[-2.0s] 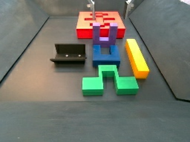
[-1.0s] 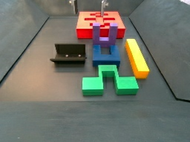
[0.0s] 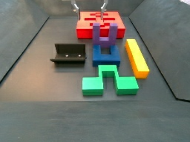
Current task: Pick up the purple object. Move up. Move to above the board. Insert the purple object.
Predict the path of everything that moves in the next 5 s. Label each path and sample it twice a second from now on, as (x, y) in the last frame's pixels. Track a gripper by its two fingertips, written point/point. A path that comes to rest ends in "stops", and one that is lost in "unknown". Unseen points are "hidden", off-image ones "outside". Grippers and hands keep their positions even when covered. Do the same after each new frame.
purple U-shaped block: (105, 36) (105, 36) (105, 36) (105, 35) (104, 35) (104, 35) (104, 36) (105, 30) (106, 11) hidden hidden
gripper: (79, 19)/(100, 19) (82, 22)/(102, 22) (84, 26)/(104, 25) (85, 31)/(105, 30) (90, 31)/(99, 30) (90, 31)/(99, 31) (90, 32)/(99, 32) (90, 25)/(99, 25) outside outside outside

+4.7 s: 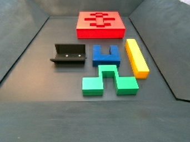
purple U-shaped block: hidden hidden hidden hidden (94, 1) (94, 4) (96, 4) (98, 4) (99, 5) (100, 5) (100, 6)

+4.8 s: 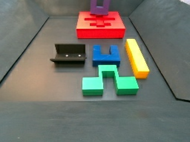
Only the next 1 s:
purple U-shaped block: (100, 6) (101, 7) (100, 11)
gripper: outside (90, 0)/(97, 1) (89, 5)/(96, 6)

